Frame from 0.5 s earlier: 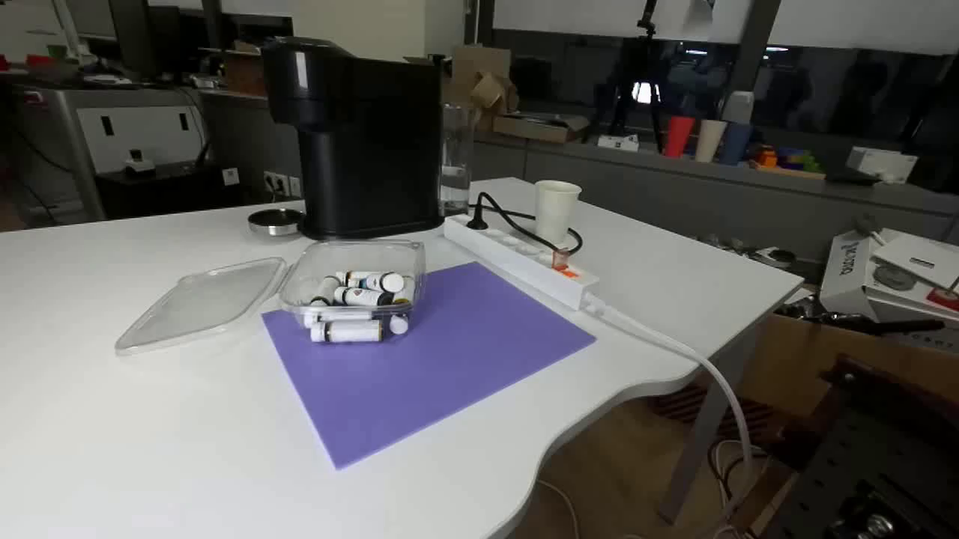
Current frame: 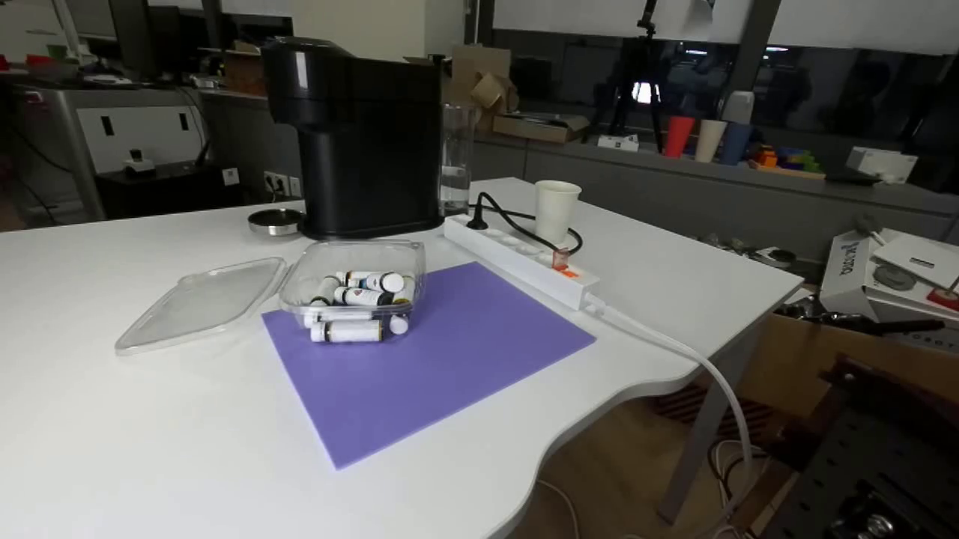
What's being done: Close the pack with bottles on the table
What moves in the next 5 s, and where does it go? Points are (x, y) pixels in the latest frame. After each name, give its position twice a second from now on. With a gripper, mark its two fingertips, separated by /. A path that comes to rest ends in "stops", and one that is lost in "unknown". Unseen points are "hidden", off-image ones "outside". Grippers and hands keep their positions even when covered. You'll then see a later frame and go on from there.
clear plastic hinged lid: (202, 304) (202, 304) (202, 304) (202, 304) (202, 304) (202, 304) (202, 304) (202, 304) (202, 304) (215, 283) (232, 254)
black two-finger gripper: outside outside (411, 63)/(477, 63) (312, 176)/(374, 146) (316, 195)/(369, 154) (319, 292)/(339, 229) (288, 343)/(300, 266) (258, 358)/(270, 279) (227, 366)/(247, 286) (215, 335)/(247, 261) (209, 289)/(255, 226)

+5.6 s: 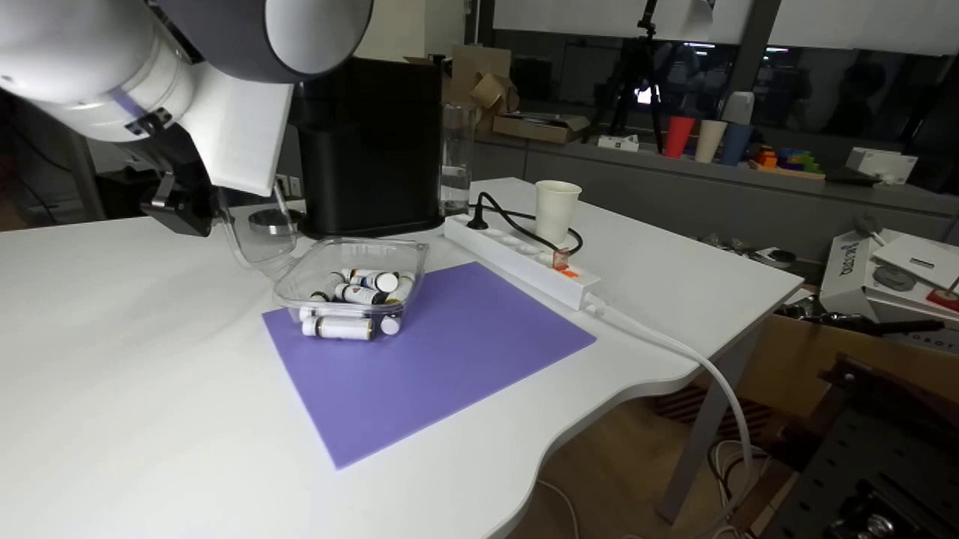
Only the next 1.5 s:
clear plastic hinged lid: (253, 219) (284, 200) (327, 235) (348, 263)
black two-finger gripper: (202, 234)/(265, 183) (246, 204)/(320, 141) (331, 196)/(403, 140) (383, 211)/(454, 166)

